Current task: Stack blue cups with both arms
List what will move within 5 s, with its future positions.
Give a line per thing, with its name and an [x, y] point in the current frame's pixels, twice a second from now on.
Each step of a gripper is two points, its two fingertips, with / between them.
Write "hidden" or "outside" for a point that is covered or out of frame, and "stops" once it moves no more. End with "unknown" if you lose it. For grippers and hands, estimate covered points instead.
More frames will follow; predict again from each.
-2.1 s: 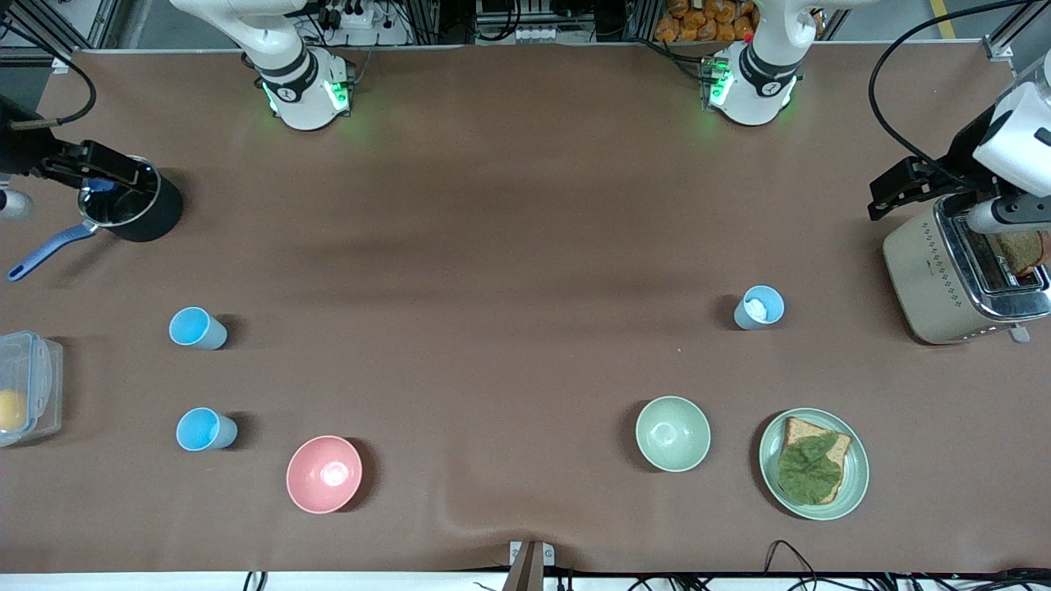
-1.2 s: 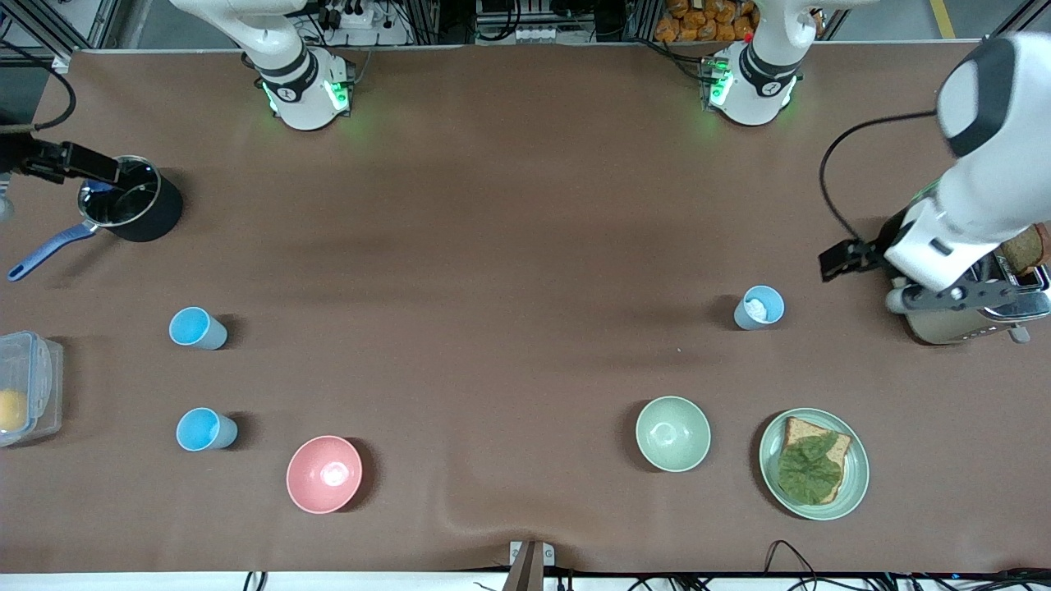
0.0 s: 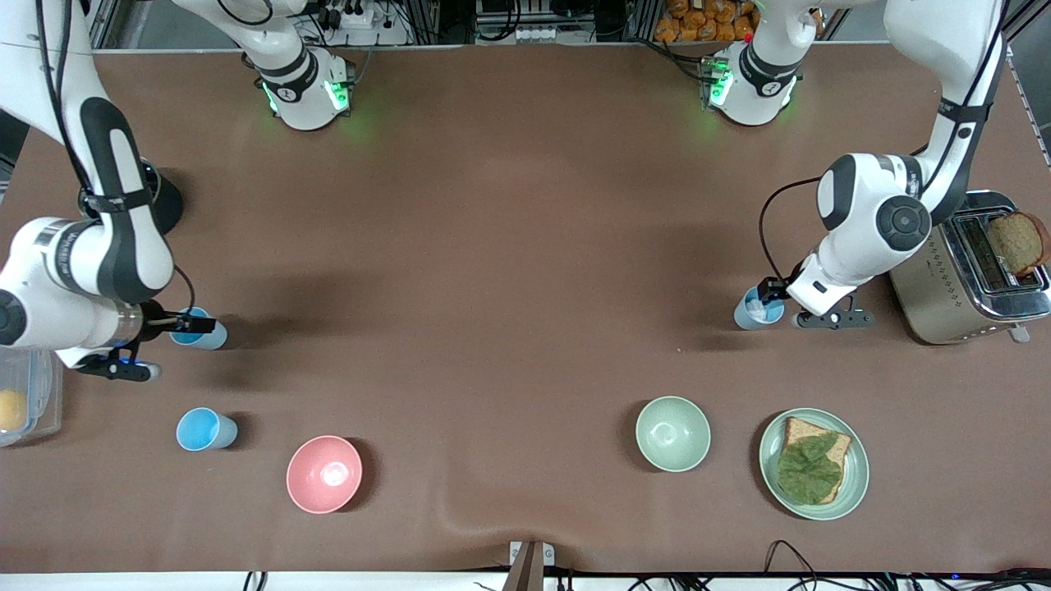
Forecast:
bright blue cup: [197, 328] [197, 328] [197, 328] [202, 323] [251, 315] hidden hidden hidden [407, 223] hidden hidden
pale blue cup: [759, 307] [754, 305] [660, 301] [550, 277] [515, 279] [512, 275] [509, 271] [510, 269] [519, 266] stops
robot's left gripper: [765, 302]/[800, 301] [772, 305]/[774, 305] [673, 298]/[675, 298] [564, 272]/[565, 272] [528, 272]/[529, 271] [518, 263]/[519, 262] [520, 264]/[521, 263] [526, 266]/[532, 264] [532, 287]/[568, 272] [593, 301]/[637, 276] [718, 319]/[772, 299]
robot's right gripper: [165, 317]/[210, 324] [183, 321]/[226, 327] [203, 325]/[215, 326] [212, 322]/[213, 322] [275, 316]/[277, 316] [358, 269]/[360, 270] [407, 227]/[409, 227] [402, 231]/[404, 232] [408, 229]/[410, 230] [458, 229]/[460, 230] [524, 230]/[526, 231]

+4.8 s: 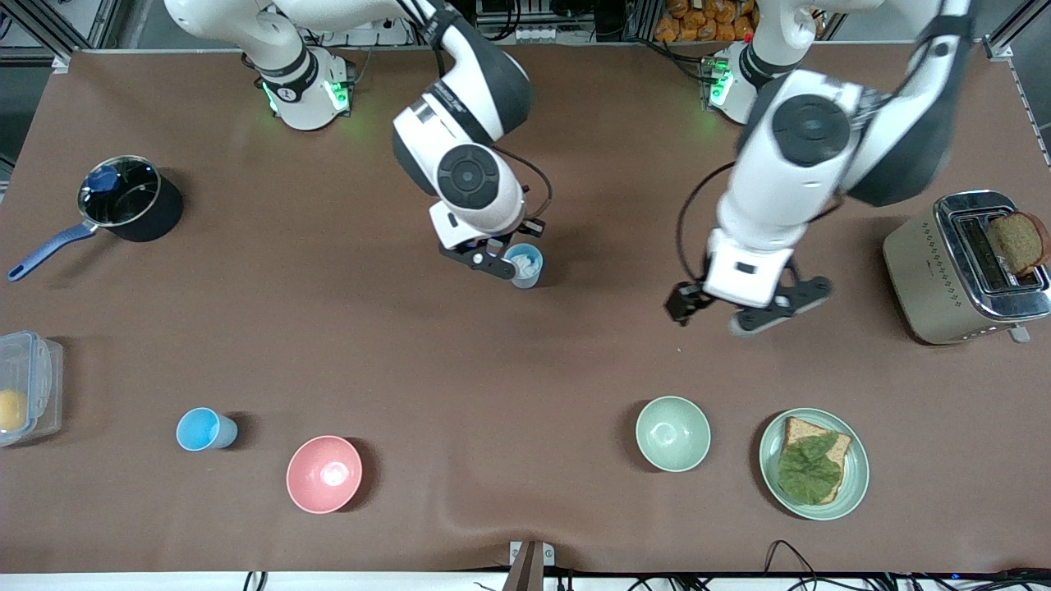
robot's left gripper: [677, 321]/[728, 298] [771, 303]/[832, 289] [792, 292]/[856, 284] [805, 284]/[871, 276] [803, 281]/[870, 273] [802, 274]/[868, 266] [804, 267]/[872, 260] [798, 264]/[865, 259] [802, 252]/[868, 248] [816, 237]/[881, 233] [851, 239]/[917, 232]
robot's right gripper: [511, 223]/[512, 224] [527, 241]/[529, 242] [538, 243]/[540, 243] [532, 247]/[541, 247] [461, 260]/[508, 254] [291, 260]/[345, 247] [134, 224]/[193, 221] [68, 198]/[130, 192] [60, 191]/[122, 188] stops

